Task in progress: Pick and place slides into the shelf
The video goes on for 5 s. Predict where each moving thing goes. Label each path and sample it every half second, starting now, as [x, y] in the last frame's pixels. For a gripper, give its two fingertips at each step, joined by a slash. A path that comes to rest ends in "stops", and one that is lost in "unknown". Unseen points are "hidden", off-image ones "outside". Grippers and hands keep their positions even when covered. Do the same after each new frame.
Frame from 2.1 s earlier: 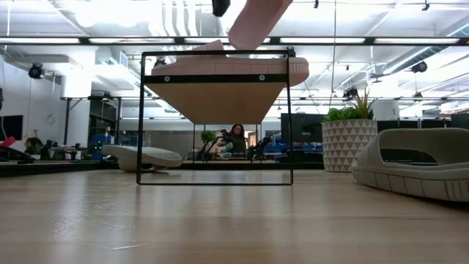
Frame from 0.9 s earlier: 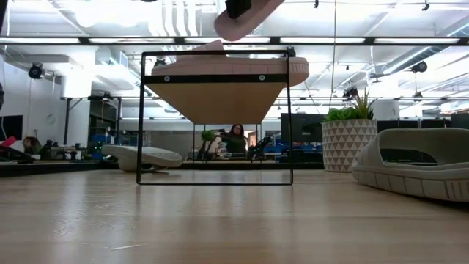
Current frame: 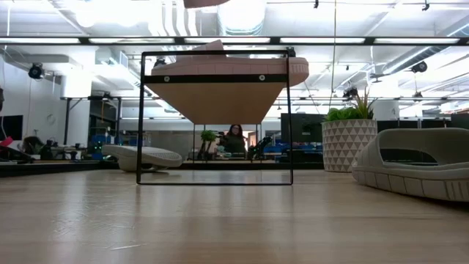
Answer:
pink slide sandal: [215, 0] [220, 1] [211, 1] [198, 0] [193, 0] hidden hidden hidden hidden hidden [245, 7]

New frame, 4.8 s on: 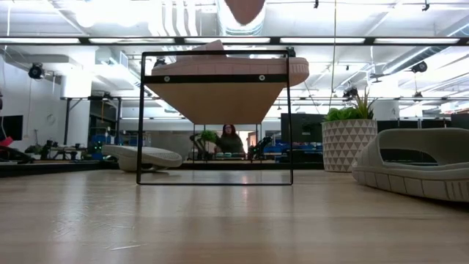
pink slide sandal: [245, 3] [245, 14] [254, 9] [259, 6] [259, 6] [257, 4] [243, 1] hidden hidden hidden [234, 1]

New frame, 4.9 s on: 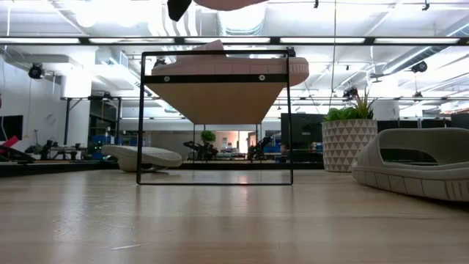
pink slide sandal: [232, 1] [242, 2] [250, 3] [246, 11] [248, 41] [254, 64] [256, 76] [254, 81] [248, 83] stops
robot's left gripper: outside outside outside/[208, 2] outside outside outside outside outside stops
robot's right gripper: outside outside outside outside [228, 29]/[228, 29] [230, 58]/[230, 58] [231, 68]/[231, 68] [223, 68]/[223, 68] [218, 67]/[218, 67] [218, 67]/[216, 63] [217, 63]/[211, 55]

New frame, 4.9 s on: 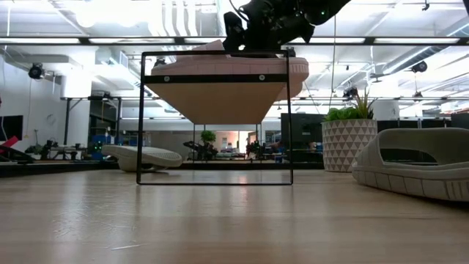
robot's left gripper: outside outside outside outside outside outside outside outside [169, 4]/[169, 4] [169, 3]/[169, 3] [172, 7]/[172, 7]
robot's right gripper: [217, 64]/[211, 56] [217, 64]/[209, 55] [224, 75]/[216, 67] [228, 79]/[221, 71] [222, 72]/[222, 72] [219, 67]/[218, 67] [223, 72]/[218, 66] [231, 83]/[224, 74] [245, 70]/[239, 63] [265, 9]/[266, 9] outside

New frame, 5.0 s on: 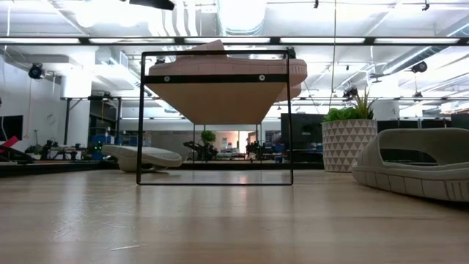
gray slide sandal: [424, 165] [424, 165] [424, 165] [424, 165] [424, 165] [422, 158] [420, 150] [404, 98] [353, 25] [297, 1] hidden
robot's left gripper: [172, 7]/[172, 7] [173, 8]/[173, 8] [175, 11]/[175, 11] [175, 9]/[176, 9] [176, 8]/[176, 8] [176, 8]/[176, 8] [178, 11]/[178, 12] outside outside outside outside
robot's right gripper: outside outside [349, 19]/[344, 25] [378, 66]/[369, 68] [417, 115]/[390, 108] [434, 150]/[412, 136] [425, 152]/[416, 144] [386, 96]/[386, 96] [375, 7]/[375, 7] outside outside

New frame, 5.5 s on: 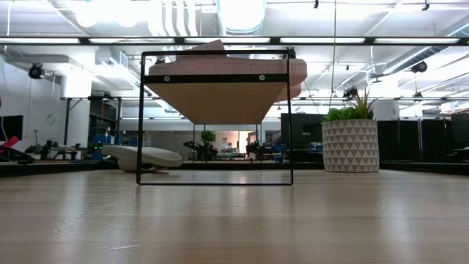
gray slide sandal: hidden hidden hidden hidden [232, 0] [237, 0] hidden hidden hidden hidden [277, 1]

